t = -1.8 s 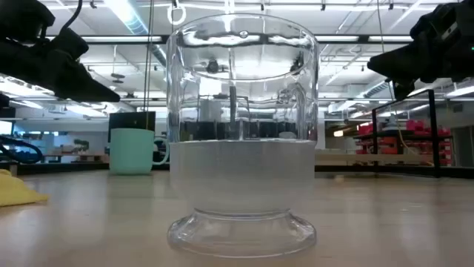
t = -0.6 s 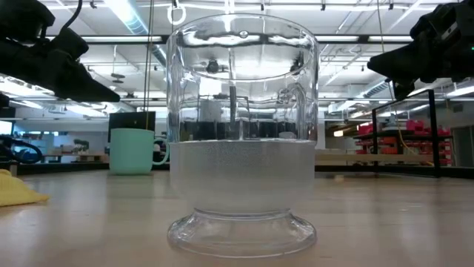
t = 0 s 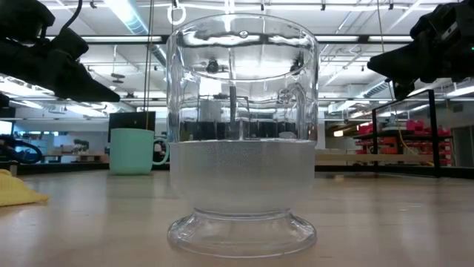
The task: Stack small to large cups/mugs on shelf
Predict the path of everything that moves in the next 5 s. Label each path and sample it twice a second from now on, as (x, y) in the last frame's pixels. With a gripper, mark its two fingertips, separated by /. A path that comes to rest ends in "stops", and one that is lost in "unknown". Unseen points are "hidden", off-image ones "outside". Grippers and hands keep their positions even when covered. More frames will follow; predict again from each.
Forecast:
robot's left gripper: (120, 100)/(119, 98) (120, 100)/(119, 98) (120, 100)/(119, 98) (121, 97)/(120, 96) (122, 94)/(121, 94) (127, 78)/(127, 71) (128, 47)/(129, 40) (112, 84)/(118, 83) (121, 119)/(126, 118) (127, 123)/(132, 122) (124, 139)/(129, 139)

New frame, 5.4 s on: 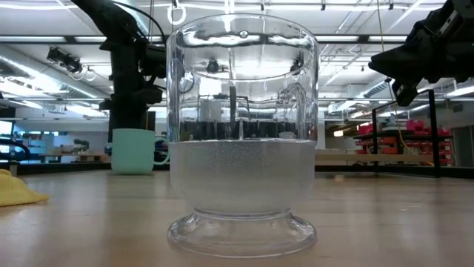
mint green mug: (136, 151) (157, 111) (177, 71) (197, 31) (236, 69) (275, 107) (314, 145) stops
robot's left gripper: (131, 139)/(133, 138) (138, 137)/(138, 137) (159, 101)/(159, 101) (199, 28)/(199, 27) (263, 60)/(263, 60) (294, 108)/(294, 108) (308, 120)/(308, 120) (308, 121)/(308, 119) (262, 78)/(263, 72) (210, 13)/outside (234, 36)/(242, 17)
robot's right gripper: (371, 62)/(368, 68) (370, 57)/(368, 62) (370, 53)/(368, 59) (371, 52)/(369, 59) (381, 46)/(377, 54) (381, 51)/(378, 59) (381, 57)/(378, 64) (381, 57)/(378, 64) (381, 57)/(378, 64) (382, 57)/(378, 65) (387, 53)/(383, 61)

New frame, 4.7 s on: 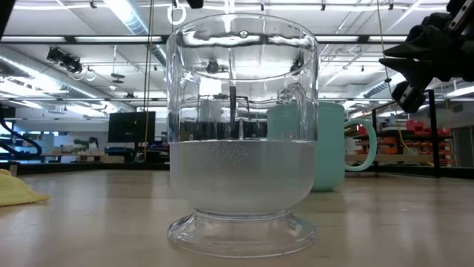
clear footed glass mug: (242, 134) (242, 134) (242, 134) (241, 132) (240, 131) (204, 116) (201, 115) (227, 128) (221, 135) (214, 143) (212, 145)
robot's left gripper: (201, 11)/outside (222, 71)/(235, 52) (236, 68)/(261, 42) (219, 99)/(244, 84) (215, 104)/(216, 104) (192, 101)/(192, 101) (214, 94)/(214, 94) (234, 101)/(234, 101) (223, 114)/(223, 114) (221, 118)/(219, 117) (224, 86)/(226, 82)
robot's right gripper: (384, 56)/(380, 64) (390, 51)/(385, 59) (394, 48)/(389, 56) (399, 47)/(393, 54) stops

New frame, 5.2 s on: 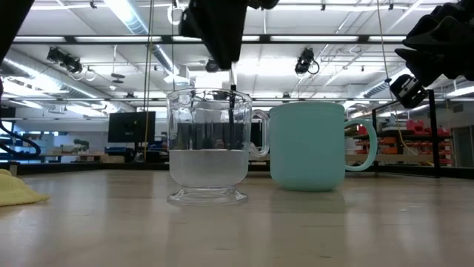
robot's left gripper: (225, 67)/(232, 59) outside outside (213, 3)/(219, 1) outside (252, 16)/(253, 16) (171, 49)/(174, 49) (158, 64)/(167, 63) (148, 80)/(177, 80) (162, 99)/(187, 100) (143, 125)/(164, 127)
robot's right gripper: (402, 47)/(396, 54) (404, 46)/(397, 54) (403, 45)/(398, 54) (405, 45)/(399, 53) (424, 37)/(415, 46) (429, 34)/(421, 44) (435, 33)/(426, 42) (435, 42)/(426, 52) (434, 50)/(426, 59) stops

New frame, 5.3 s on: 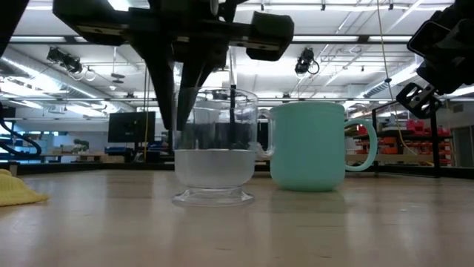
clear footed glass mug: (218, 145) (256, 107) (257, 43) (253, 73) (269, 77) (267, 101) (272, 117) (268, 129) (268, 131) stops
robot's left gripper: (171, 128)/(179, 128) (212, 99)/(214, 99) (232, 49)/(233, 48) (244, 71)/(244, 71) (263, 74)/(263, 74) (263, 93)/(263, 93) (268, 110)/(268, 110) (265, 121)/(265, 121) stops
robot's right gripper: (434, 51)/(426, 60) (434, 51)/(426, 60) (430, 53)/(422, 62) (409, 68)/(402, 76) (388, 99)/(384, 104) (379, 97)/(376, 102) (378, 97)/(375, 102) (378, 98)/(374, 102) (373, 97)/(370, 102) (362, 104)/(360, 108) (363, 106)/(361, 110)

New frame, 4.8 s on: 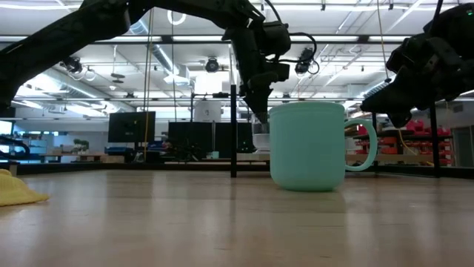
robot's left gripper: (263, 122)/(264, 123) (261, 121)/(263, 122) (261, 90)/(264, 89) (226, 69)/(228, 69) (191, 103)/(192, 104) (156, 114)/(157, 114) (163, 154)/(165, 153) (174, 155)/(175, 154) (180, 151)/(180, 151) stops
robot's right gripper: (363, 106)/(361, 110) (363, 106)/(361, 110) (359, 73)/(357, 78) (327, 17)/(327, 22) (311, 56)/(313, 59) (294, 85)/(296, 87) (273, 98)/(276, 102) (278, 119)/(281, 121) (274, 113)/(276, 116) (273, 114)/(276, 117) (273, 121)/(275, 123)

